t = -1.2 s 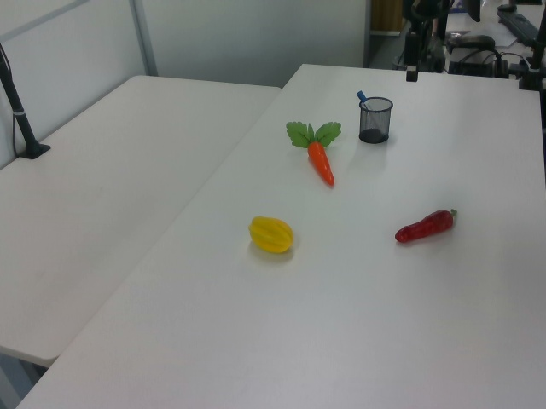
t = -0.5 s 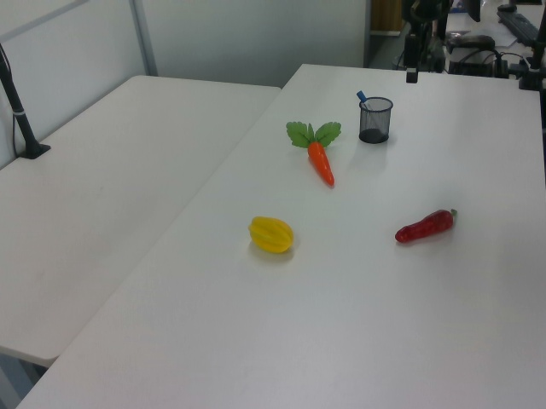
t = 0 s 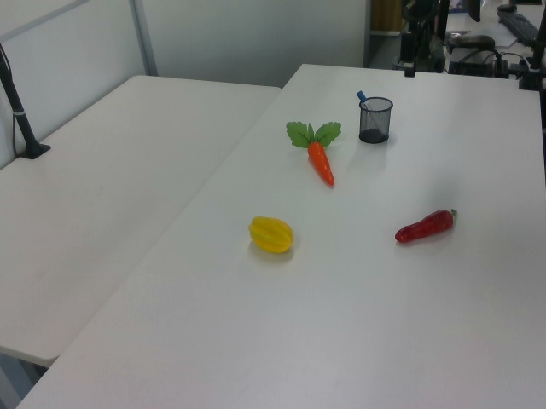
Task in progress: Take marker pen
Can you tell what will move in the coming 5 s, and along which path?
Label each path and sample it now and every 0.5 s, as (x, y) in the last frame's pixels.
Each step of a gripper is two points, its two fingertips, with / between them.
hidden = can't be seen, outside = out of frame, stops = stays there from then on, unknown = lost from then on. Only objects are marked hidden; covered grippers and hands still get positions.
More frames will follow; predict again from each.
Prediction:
blue and white marker pen: (372, 113) (372, 113) (372, 113) (372, 113) (372, 113) (372, 113) (372, 113) (370, 95) (369, 73) (364, 85) (370, 123)
gripper: (422, 57)/(409, 74) (408, 50)/(391, 66) (382, 67)/(364, 82) (368, 85)/(354, 97) (361, 92)/(352, 100) (362, 93)/(357, 97) (362, 93)/(359, 96) (359, 80)/(356, 82) (360, 43)/(357, 46) (350, 60)/(347, 62) (351, 105)/(347, 108)

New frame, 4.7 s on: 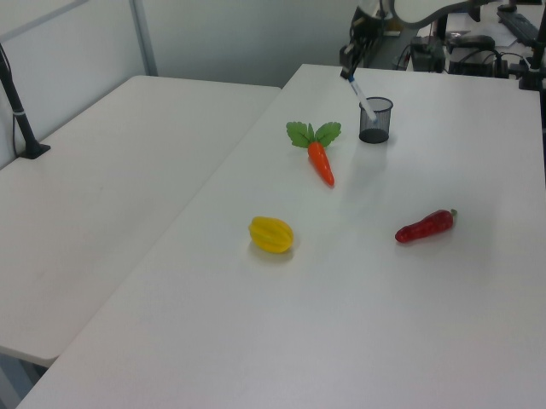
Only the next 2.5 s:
blue and white marker pen: (362, 97) (376, 140) (378, 165) (376, 190) (373, 206) (372, 208)
gripper: (348, 77)/(344, 79) (354, 120)/(351, 124) (356, 152)/(353, 156) (355, 168)/(353, 172) (357, 160)/(349, 174) (366, 132)/(353, 153)

